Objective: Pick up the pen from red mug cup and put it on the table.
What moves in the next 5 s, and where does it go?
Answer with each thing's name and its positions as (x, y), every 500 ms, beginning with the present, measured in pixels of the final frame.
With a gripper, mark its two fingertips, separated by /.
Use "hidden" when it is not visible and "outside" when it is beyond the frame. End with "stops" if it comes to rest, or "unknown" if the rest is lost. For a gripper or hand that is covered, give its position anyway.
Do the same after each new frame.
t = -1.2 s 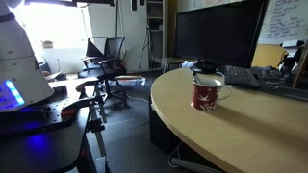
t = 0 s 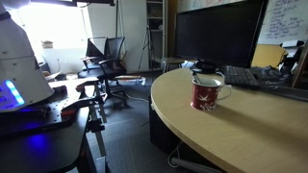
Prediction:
gripper: outside (204, 31)/(203, 24) (211, 57)/(213, 46) (209, 66)/(212, 55) (204, 76)/(209, 65) (206, 79)/(208, 73) (199, 84)/(203, 77) (201, 82)/(201, 81) (197, 82)/(199, 78) (196, 83)/(200, 76) (194, 85)/(196, 80)

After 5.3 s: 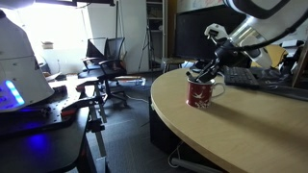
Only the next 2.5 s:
grey pen with black cap: (197, 86) (198, 76) (198, 61) (215, 69) hidden hidden
gripper: (194, 85)/(195, 83) (195, 74)/(195, 72) (194, 59)/(194, 59) (213, 70)/(212, 69) (211, 77)/(209, 76) (212, 70)/(206, 67)

